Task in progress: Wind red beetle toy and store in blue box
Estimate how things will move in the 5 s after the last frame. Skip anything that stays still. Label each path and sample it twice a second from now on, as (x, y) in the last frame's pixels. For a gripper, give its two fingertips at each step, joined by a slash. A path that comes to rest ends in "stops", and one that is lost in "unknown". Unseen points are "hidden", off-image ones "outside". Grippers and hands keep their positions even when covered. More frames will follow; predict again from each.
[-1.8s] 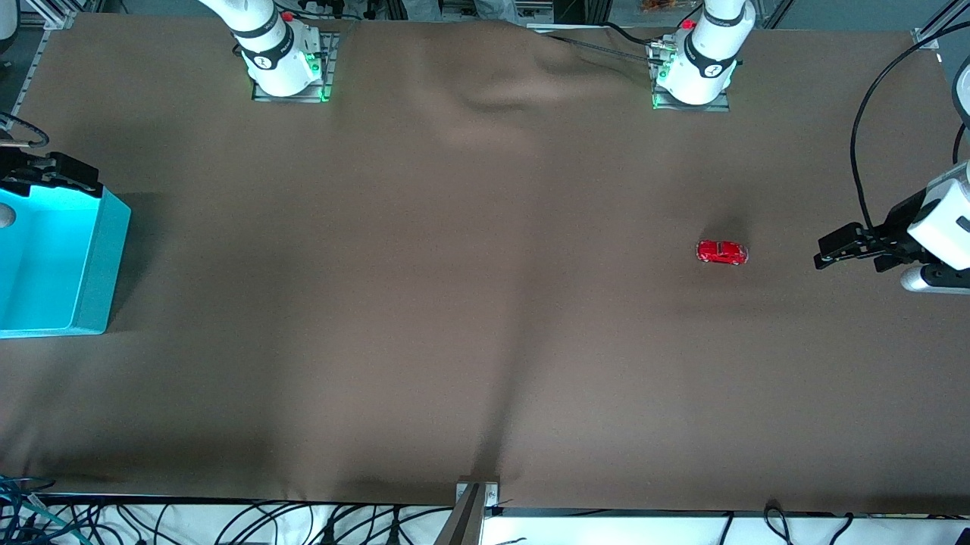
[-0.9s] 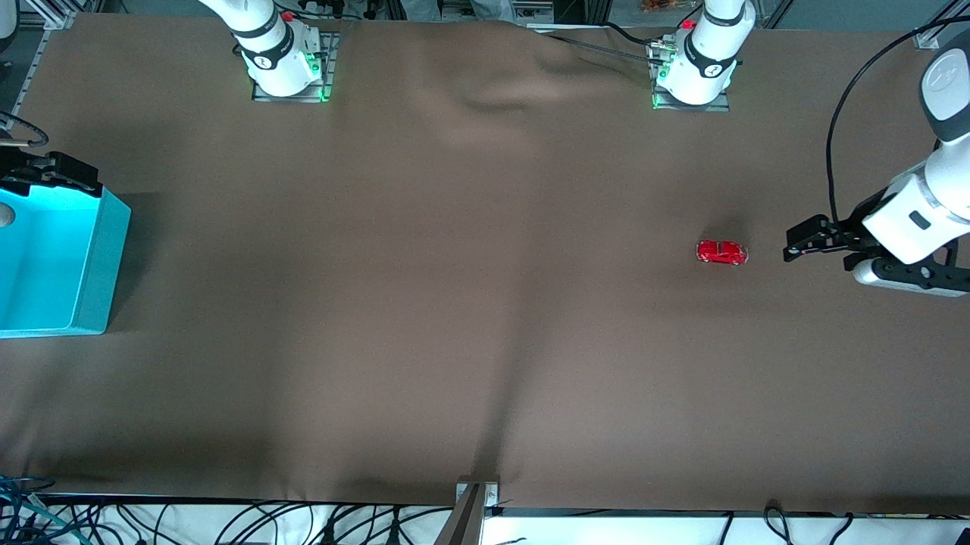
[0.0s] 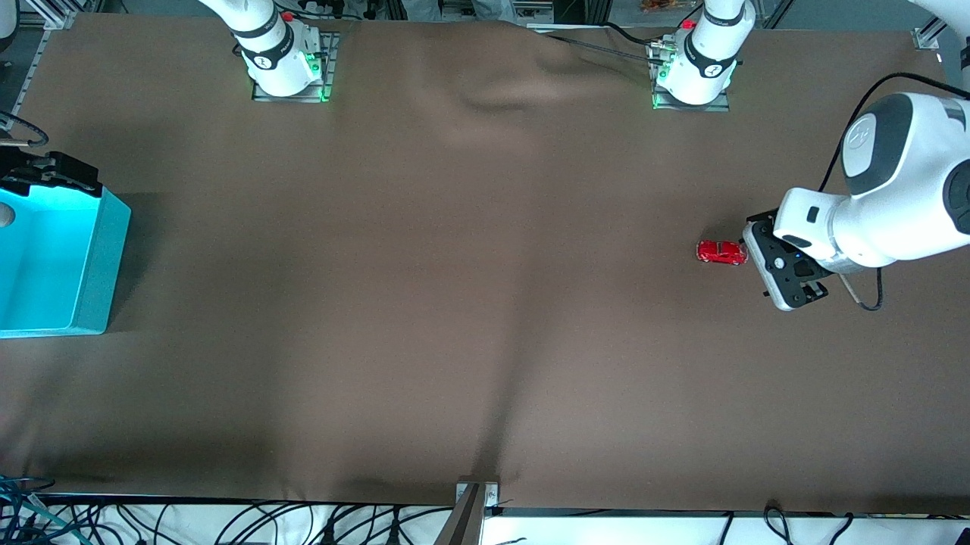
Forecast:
robot's left gripper: (746, 242)/(769, 290) (739, 272)/(752, 320) (736, 265)/(746, 308) (732, 245)/(739, 286) (729, 234)/(729, 274) (732, 233)/(733, 272) (727, 232)/(729, 269) (719, 233)/(722, 270) (717, 228)/(720, 264) (718, 230)/(721, 263) (717, 239)/(718, 257)
robot's right gripper: (30, 190)/(97, 191) (29, 189)/(96, 190) (28, 188)/(95, 190) (28, 188)/(95, 190) (27, 189)/(95, 190) (27, 189)/(95, 190) (27, 189)/(95, 190) (16, 187)/(84, 190) stops

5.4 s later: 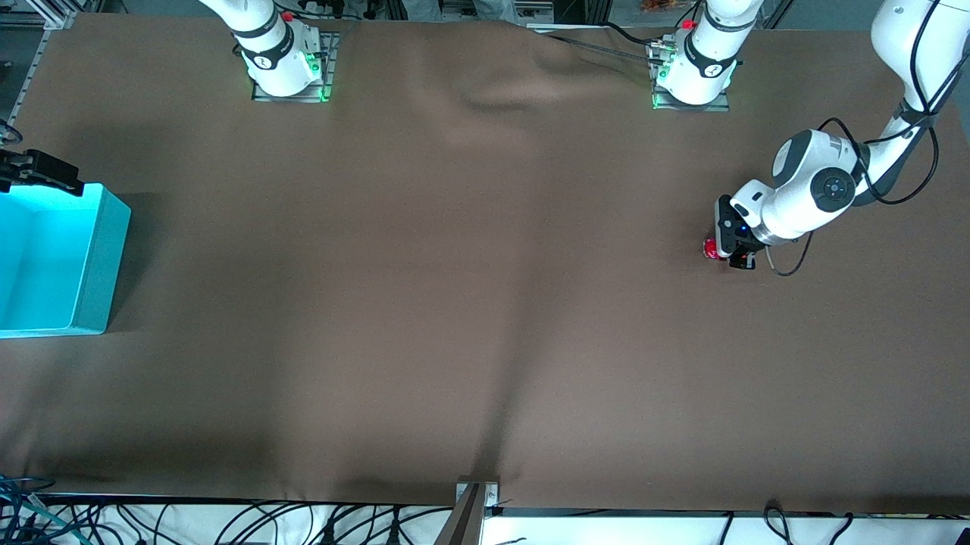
red beetle toy car: (727, 250) (741, 251) (758, 253) (775, 254) (778, 253) (748, 253) (620, 258) (433, 269) (281, 282) (208, 290) (152, 297)
robot's left gripper: (725, 241)/(726, 258) (738, 243)/(739, 260) (754, 244)/(756, 261) (775, 245)/(777, 262) (776, 244)/(778, 262) (768, 233)/(771, 267) (769, 234)/(773, 269) (775, 233)/(781, 270) (781, 232)/(792, 272) (811, 228)/(827, 273) (851, 218)/(887, 265)

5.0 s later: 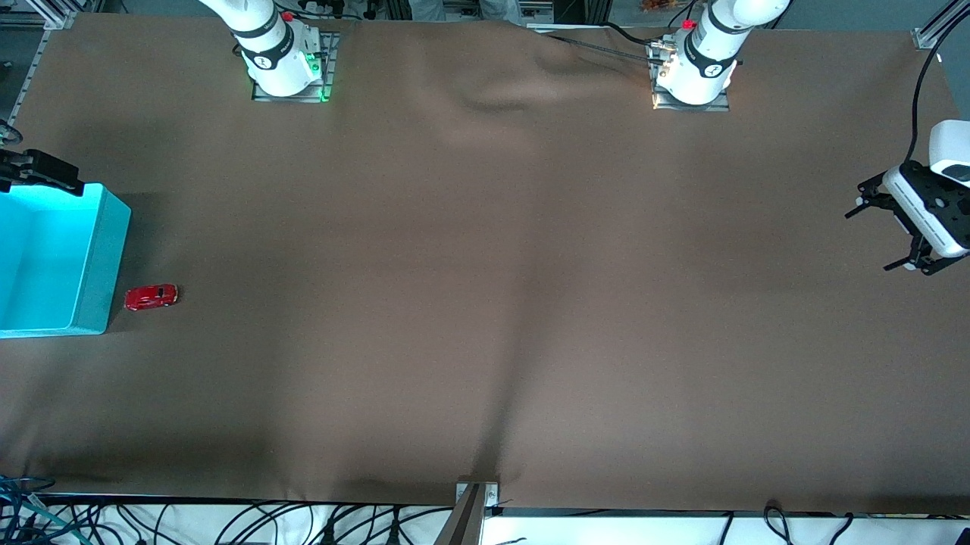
robot's left gripper: (851, 218)/(887, 265) (835, 227)/(894, 255) (816, 237)/(872, 244) (820, 240)/(875, 245) (799, 245)/(855, 249) (786, 235)/(845, 236) (794, 214)/(856, 213) (797, 218)/(858, 217) (788, 223)/(847, 222) (798, 223)/(857, 225) (799, 223)/(858, 225)
robot's right gripper: (11, 186)/(78, 189) (10, 185)/(77, 193) (42, 186)/(76, 230) (60, 191)/(78, 243) (60, 194)/(62, 248) (88, 217)/(91, 269) (101, 238)/(99, 285) (116, 239)/(111, 282) (137, 250)/(132, 290) (141, 263)/(136, 302) (147, 277)/(143, 316)

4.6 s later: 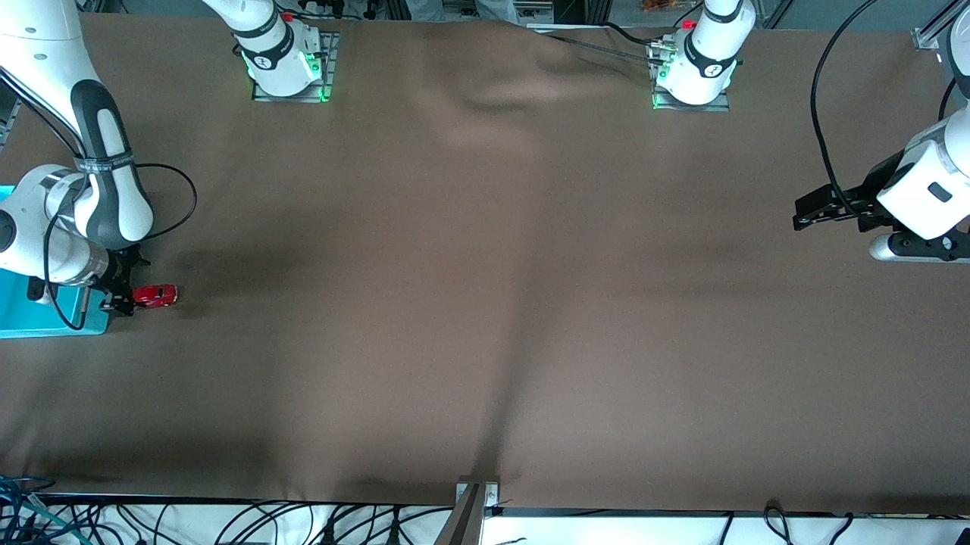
red beetle toy car: (152, 297) (152, 297) (152, 297) (153, 298) (155, 299) (145, 279) (119, 244) (58, 206) (29, 192) (36, 200) (55, 210)
robot's left gripper: (798, 223)/(857, 225) (799, 223)/(858, 225) (797, 228)/(855, 229) (797, 231)/(855, 232) (803, 232)/(861, 232) (814, 233)/(872, 232) (827, 233)/(885, 231) (824, 231)/(882, 230) (821, 231)/(879, 230) (817, 231)/(875, 230) (809, 230)/(865, 231)
robot's right gripper: (144, 266)/(140, 305) (145, 278)/(142, 317) (150, 279)/(146, 317) (151, 291)/(148, 311) (156, 295)/(152, 315) (144, 272)/(143, 294) (119, 235)/(123, 258) (42, 199)/(54, 220) (23, 192)/(39, 210) (31, 202)/(47, 216) (49, 212)/(64, 225)

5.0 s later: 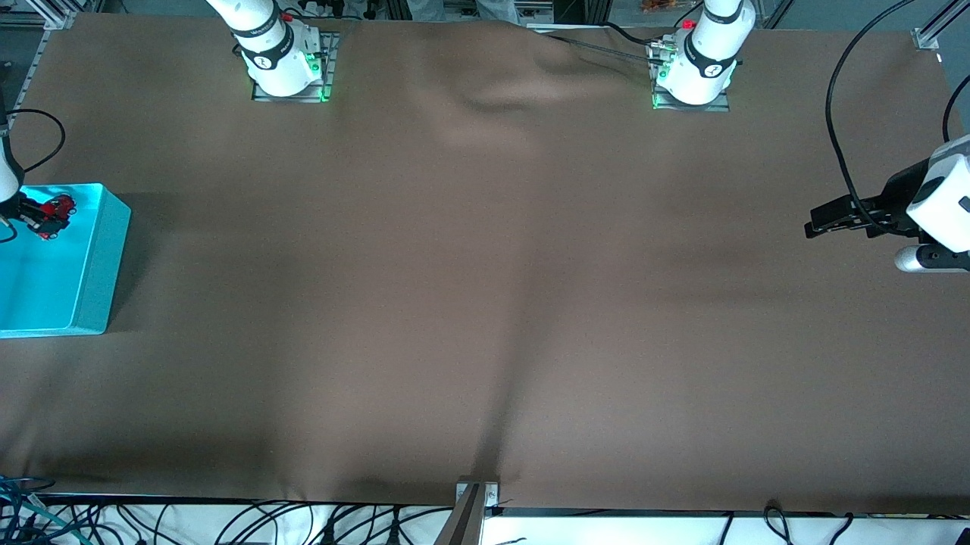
red beetle toy car: (55, 210) (67, 221) stops
robot's right gripper: (49, 212)/(64, 225) (62, 220)/(76, 232) (65, 224)/(79, 235) (58, 220)/(84, 242) (38, 224)/(64, 246) (31, 215)/(56, 239) (19, 200)/(45, 224) (2, 174)/(31, 201) outside/(12, 168) outside/(11, 147) (21, 150)/(64, 163)

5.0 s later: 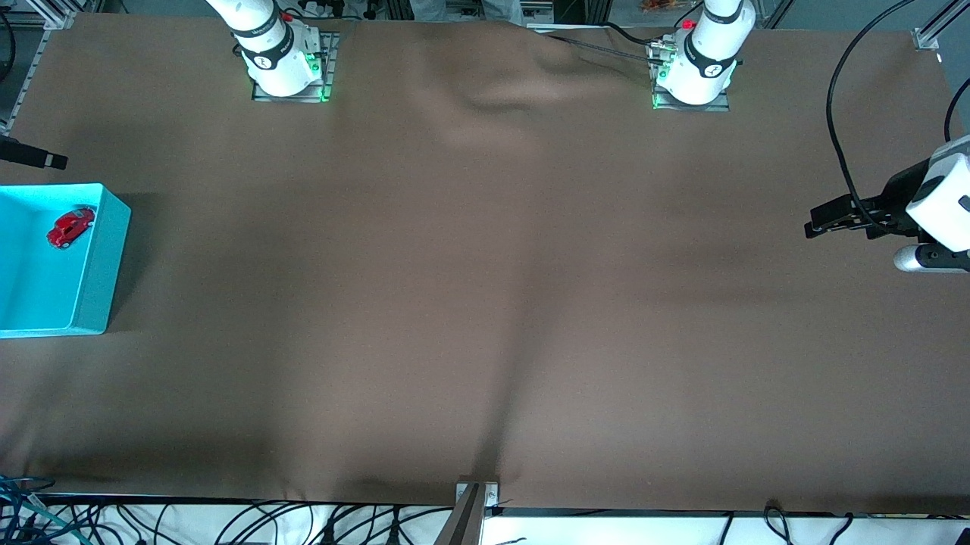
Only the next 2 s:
robot's right gripper: (21, 150)/(64, 163) (74, 157)/(124, 168) (142, 158)/(196, 172) (129, 163)/(183, 178) (101, 160)/(157, 173)

